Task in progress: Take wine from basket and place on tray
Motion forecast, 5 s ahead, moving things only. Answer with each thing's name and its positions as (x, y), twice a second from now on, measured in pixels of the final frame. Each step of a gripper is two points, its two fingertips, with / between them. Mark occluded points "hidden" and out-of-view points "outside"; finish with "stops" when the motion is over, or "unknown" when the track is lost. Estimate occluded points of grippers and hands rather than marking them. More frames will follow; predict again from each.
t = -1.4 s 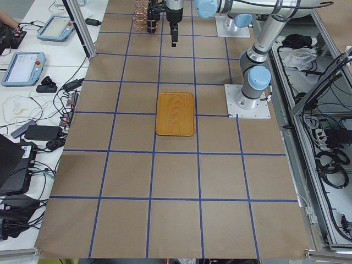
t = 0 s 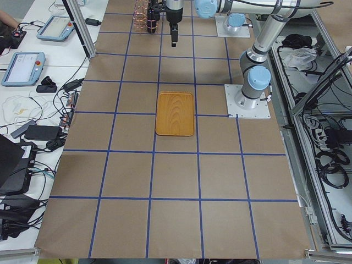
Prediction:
dark wine bottle: hidden hidden hidden hidden hidden hidden (173, 32) (172, 42) (172, 54) (172, 55) (171, 57)

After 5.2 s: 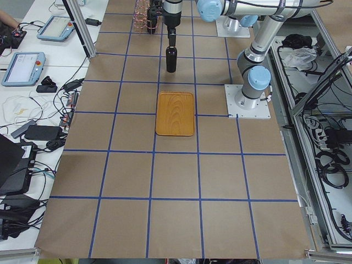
dark wine bottle: (171, 57) (171, 57) (171, 57) (171, 57) (171, 57) (171, 57) (171, 57) (171, 57) (170, 58) (169, 58) (170, 69)
black robot gripper: (172, 46)/(172, 42) (171, 44)/(172, 40) (171, 42)/(171, 38) (171, 39)/(172, 36) (173, 36)/(174, 32) (170, 39)/(173, 35) (169, 43)/(172, 40) (168, 43)/(171, 41) (167, 43)/(171, 41) (166, 43)/(170, 41) (166, 54)/(170, 52)

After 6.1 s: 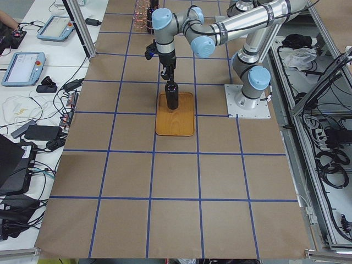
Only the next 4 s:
dark wine bottle: (172, 94) (174, 98) (176, 102) stops
black robot gripper: (166, 79)/(172, 78) (167, 85)/(173, 83) (168, 90)/(174, 88) (168, 90)/(173, 90) (168, 87)/(172, 88) (171, 69)/(173, 67) (173, 53)/(173, 49) (173, 48)/(174, 44) (173, 43)/(174, 39)

